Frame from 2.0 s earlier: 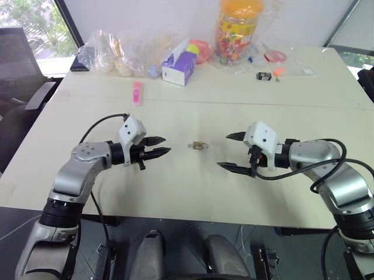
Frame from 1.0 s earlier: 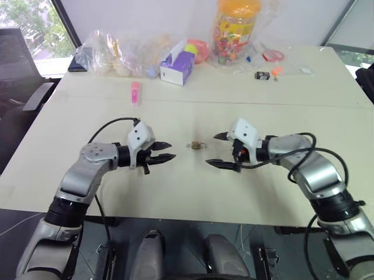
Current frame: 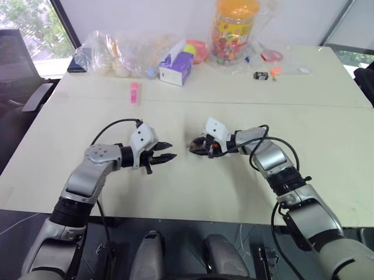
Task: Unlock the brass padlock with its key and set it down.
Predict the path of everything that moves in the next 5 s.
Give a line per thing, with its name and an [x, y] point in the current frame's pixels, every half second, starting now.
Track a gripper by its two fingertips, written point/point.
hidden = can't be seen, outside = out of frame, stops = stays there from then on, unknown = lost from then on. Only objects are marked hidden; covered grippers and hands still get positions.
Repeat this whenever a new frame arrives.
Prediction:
brass padlock: [198, 146] [202, 137] [206, 128] [206, 127] [205, 128] [203, 129] [204, 132] stops
small metal key: [189, 146] [193, 137] [197, 128] [197, 127] [196, 128] [195, 129] [195, 133] [195, 133] [195, 135] [195, 135] hidden
left gripper: [173, 145]/[178, 155] [181, 134]/[185, 142] [189, 122]/[193, 129] [192, 122]/[195, 127] [193, 125]/[196, 129] [195, 128]/[196, 130] [196, 132]/[197, 133] [195, 135]/[195, 137] [189, 145]/[190, 147] [187, 134]/[193, 150] [197, 130]/[201, 138]
right gripper: [192, 141]/[189, 150] [196, 132]/[194, 141] [200, 122]/[199, 132] [200, 121]/[199, 131] [198, 121]/[198, 132] [198, 122]/[197, 133] [198, 125]/[198, 136] stops

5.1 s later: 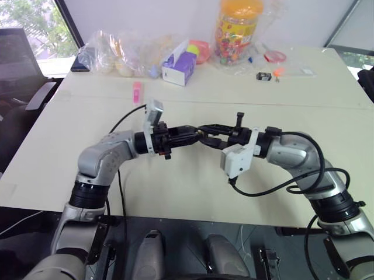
brass padlock: [204, 134] [204, 136] [205, 138] [206, 139] [206, 139] [207, 139] [207, 139] [206, 140] [206, 141] [207, 141] [208, 143]
small metal key: hidden hidden hidden hidden hidden hidden hidden hidden [198, 133] [199, 137] [199, 144]
left gripper: [199, 129]/[202, 136] [200, 134]/[202, 137] [200, 136]/[202, 139] [200, 138]/[202, 141] [201, 138]/[203, 141] [202, 138]/[204, 141] [201, 137]/[204, 140] [201, 137]/[204, 140] [201, 136]/[203, 139] [198, 137]/[204, 143] [193, 140]/[203, 149]
right gripper: [198, 128]/[199, 139] [205, 127]/[203, 142] [215, 126]/[208, 146] [221, 127]/[212, 148] [214, 137]/[214, 139] [217, 131]/[212, 140] [221, 136]/[217, 142] [226, 142]/[224, 146] [231, 148]/[230, 150] [238, 148]/[238, 149] [242, 150]/[241, 151]

